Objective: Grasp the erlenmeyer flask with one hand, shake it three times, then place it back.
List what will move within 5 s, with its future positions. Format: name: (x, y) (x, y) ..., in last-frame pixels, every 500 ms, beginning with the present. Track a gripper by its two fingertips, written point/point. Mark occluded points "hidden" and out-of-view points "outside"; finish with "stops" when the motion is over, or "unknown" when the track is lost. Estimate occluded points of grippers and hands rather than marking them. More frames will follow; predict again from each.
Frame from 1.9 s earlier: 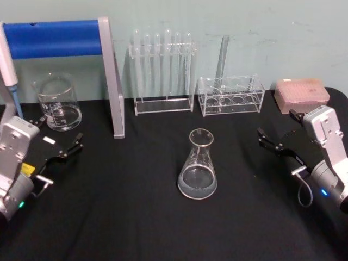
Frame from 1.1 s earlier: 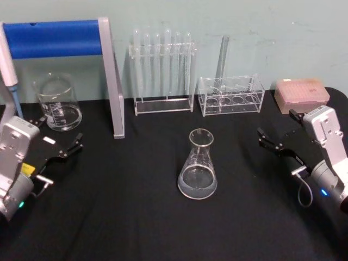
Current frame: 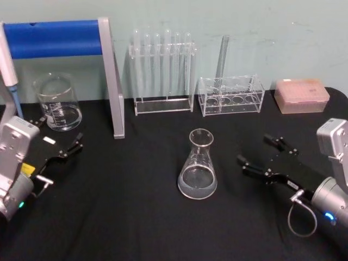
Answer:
glass erlenmeyer flask: (198, 166) (198, 166) (198, 166) (198, 166) (198, 166) (198, 166) (198, 166) (198, 166) (198, 166) (197, 160) (199, 149)
robot's right gripper: (240, 158)/(265, 138) (220, 166)/(243, 142) (201, 165)/(222, 140) (192, 158)/(213, 135) (186, 156)/(207, 132) (184, 154)/(205, 131) (184, 153)/(206, 130) (188, 148)/(201, 134) (190, 146)/(200, 136) (189, 139)/(199, 128) (191, 128)/(201, 117)

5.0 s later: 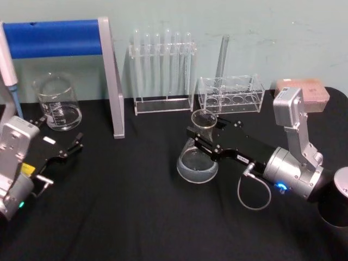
glass erlenmeyer flask: (199, 149) (198, 148) (189, 152) (176, 159) (156, 177) (172, 159) (188, 151) (203, 143) (197, 145) (166, 166) (170, 161)
robot's right gripper: (191, 128)/(201, 117) (190, 127)/(201, 116) (190, 127)/(200, 116) (166, 138)/(176, 126) (143, 157)/(152, 143) (162, 139)/(172, 126) (195, 122)/(206, 111) (214, 113)/(225, 103) (187, 123)/(198, 112) (152, 148)/(161, 134) (154, 144)/(163, 131)

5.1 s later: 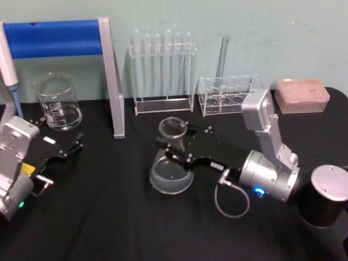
glass erlenmeyer flask: (172, 158) (210, 134) (238, 123) (226, 129) (188, 149) (195, 144) (203, 139) (211, 134) (239, 123) (234, 124) (220, 129)
robot's right gripper: (161, 138)/(171, 125) (206, 109)/(218, 100) (233, 100)/(246, 92) (219, 106)/(232, 98) (176, 128)/(187, 118) (156, 142)/(167, 130) (168, 132)/(179, 121) (203, 112)/(215, 103) (236, 98)/(249, 91) (244, 96)/(257, 90) (214, 106)/(226, 97)

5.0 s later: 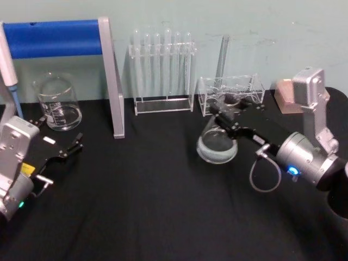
glass erlenmeyer flask: (220, 129) (201, 136) (200, 140) (196, 152) (195, 160) (195, 161) (195, 163) stops
robot's right gripper: (214, 106)/(226, 97) (194, 113)/(206, 104) (192, 118)/(203, 109) (188, 130)/(199, 121) (187, 138)/(198, 129) (187, 141)/(197, 132) (186, 142)/(197, 133) (185, 142)/(198, 132) (180, 147)/(203, 128) (180, 147)/(204, 128) (189, 161)/(212, 141)

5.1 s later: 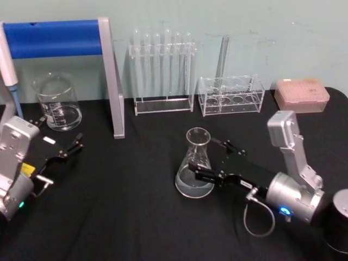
robot's right gripper: (194, 164)/(216, 143) (216, 161)/(240, 141) (246, 126)/(275, 112) (241, 113)/(272, 97) stops

